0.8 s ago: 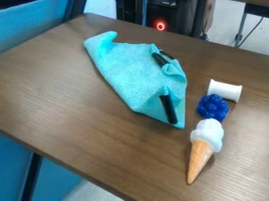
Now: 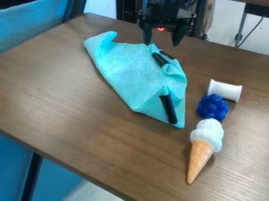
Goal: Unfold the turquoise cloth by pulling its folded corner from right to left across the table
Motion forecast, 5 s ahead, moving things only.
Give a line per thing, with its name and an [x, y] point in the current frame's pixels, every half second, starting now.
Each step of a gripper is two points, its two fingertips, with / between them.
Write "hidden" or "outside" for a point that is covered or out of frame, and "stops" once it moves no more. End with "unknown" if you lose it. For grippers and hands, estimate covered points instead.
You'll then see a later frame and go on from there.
turquoise cloth with black taped corners: [140, 78] [140, 78] [140, 78] [138, 79] [137, 79] [137, 78] [137, 81] [125, 80] [110, 83] [98, 85] [89, 89]
black robot gripper: [147, 45]/[175, 46] [146, 54]/[173, 55] [145, 63]/[171, 65] [150, 66]/[166, 67] [156, 66]/[165, 67] [148, 56]/[156, 56] [104, 52]/[112, 52] [55, 57]/[64, 58] [28, 64]/[37, 66] [11, 68]/[20, 69] [4, 65]/[27, 71]

